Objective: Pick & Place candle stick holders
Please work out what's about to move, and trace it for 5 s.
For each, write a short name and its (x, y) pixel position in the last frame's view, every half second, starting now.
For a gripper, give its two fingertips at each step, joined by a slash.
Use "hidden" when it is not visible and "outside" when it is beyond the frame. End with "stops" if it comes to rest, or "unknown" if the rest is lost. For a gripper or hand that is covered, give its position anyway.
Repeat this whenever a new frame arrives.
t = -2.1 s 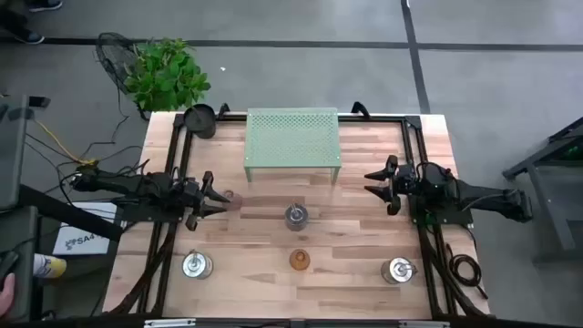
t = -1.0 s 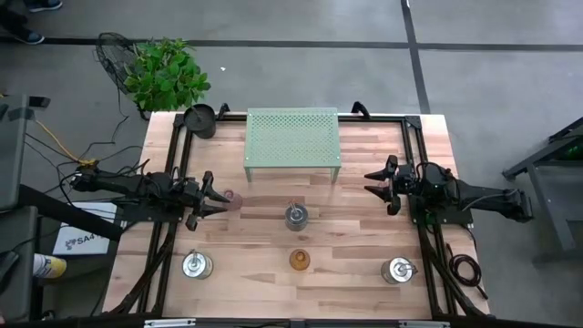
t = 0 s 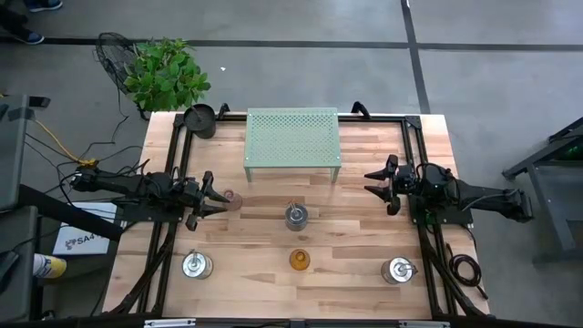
robot's right gripper: (364, 186)/(364, 176) (364, 183)/(364, 173) (368, 179)/(367, 170) (376, 182)/(377, 175) (398, 199)/(401, 191) (409, 223)/(412, 214) (407, 255)/(408, 244) (405, 260)/(407, 249) (401, 260)/(404, 249) (399, 267)/(400, 255) (400, 270)/(399, 259)

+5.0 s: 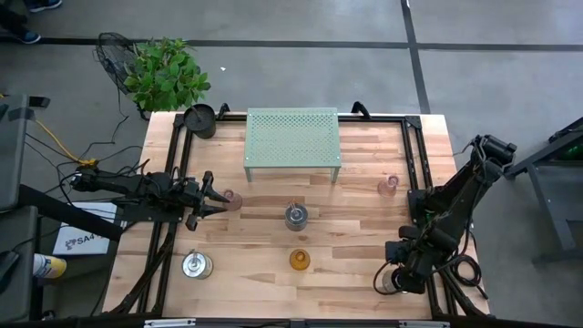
silver metal candle holder: (397, 280) (398, 279) (397, 278) (393, 275) (383, 259) (367, 218) (344, 186) (321, 146) (321, 127) (324, 121) (324, 120)
robot's right gripper: (400, 270)/(399, 259) (401, 268)/(401, 262) (402, 265)/(402, 265) (398, 260)/(398, 260) (389, 245)/(389, 245) (376, 203)/(376, 203) (353, 168)/(353, 168) (329, 130)/(329, 130) (333, 111)/(333, 111) (336, 105)/(336, 105) (337, 103)/(337, 103)

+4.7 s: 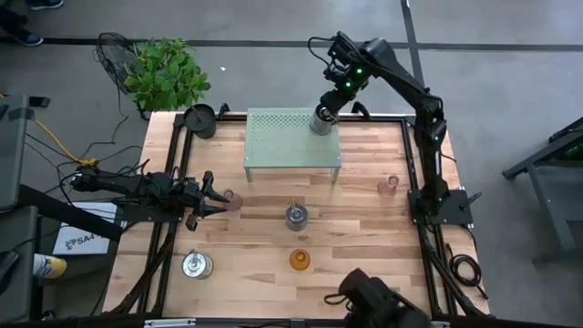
robot's right gripper: (333, 106)/(333, 106) (337, 102)/(337, 102) (335, 104)/(335, 104) (334, 104)/(334, 104) (332, 104)/(334, 103) (332, 99)/(335, 95) (346, 98)/(350, 94) (357, 128)/(361, 124) (344, 166)/(347, 161) (330, 195)/(329, 188) (330, 203)/(329, 196)

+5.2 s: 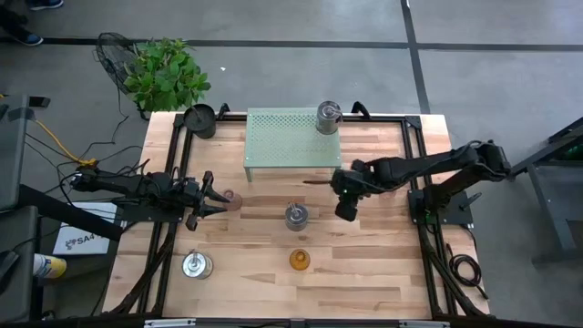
robot's right gripper: (340, 198)/(342, 192) (349, 205)/(353, 200) (357, 208)/(359, 205) (385, 189)/(387, 185) (390, 190)/(396, 182) (389, 185)/(396, 178) (388, 188)/(394, 181) (389, 187)/(393, 182) (389, 186)/(391, 184) (390, 189)/(390, 188) (392, 196)/(392, 195)

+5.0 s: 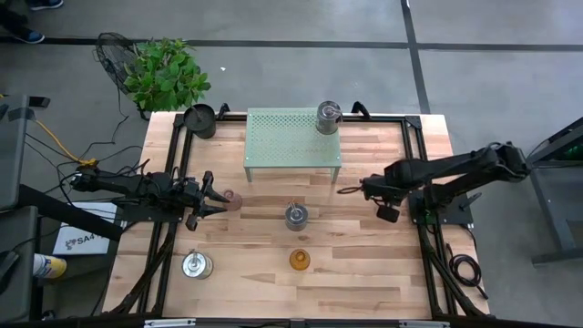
pink glass candle holder: hidden hidden hidden (338, 201) (331, 193) (323, 187) (318, 188) (313, 188) (310, 189) stops
robot's left gripper: (229, 203)/(227, 210) (227, 210)/(224, 217) (229, 203)/(227, 210) (230, 190)/(229, 197) (232, 181)/(232, 188) (261, 171)/(264, 187) (299, 169)/(301, 186) (313, 175)/(312, 192) (314, 176)/(313, 193) (313, 181)/(313, 190) (313, 182)/(313, 189)
robot's right gripper: (392, 196)/(392, 195) (378, 194)/(378, 193) (366, 200)/(366, 199) (351, 198)/(351, 197) (333, 192)/(333, 191) (321, 184)/(320, 183) (319, 185)/(318, 184) (317, 185)/(316, 184) stops

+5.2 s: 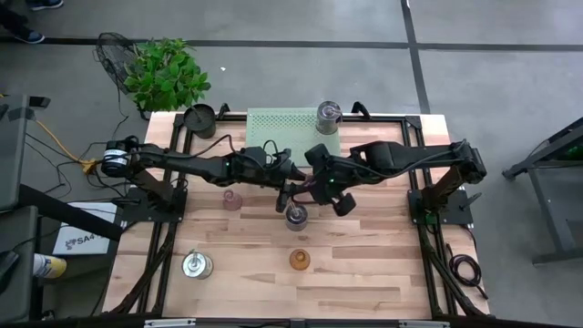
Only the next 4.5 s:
pink glass candle holder: (308, 187) (308, 177) (299, 155) (288, 131) (274, 115) (264, 113) stops
robot's left gripper: (313, 182)/(313, 189) (313, 174)/(313, 181) (301, 146)/(305, 152) (288, 124)/(294, 128) (275, 108)/(281, 112) (263, 106)/(269, 108) (259, 101)/(265, 103) (258, 102)/(264, 104) (259, 103)/(265, 105) (262, 107)/(268, 109)
robot's right gripper: (313, 187)/(311, 183) (318, 178)/(315, 170) (328, 168)/(328, 159) (328, 174)/(329, 166) (332, 174)/(334, 167) (334, 179)/(336, 171) stops

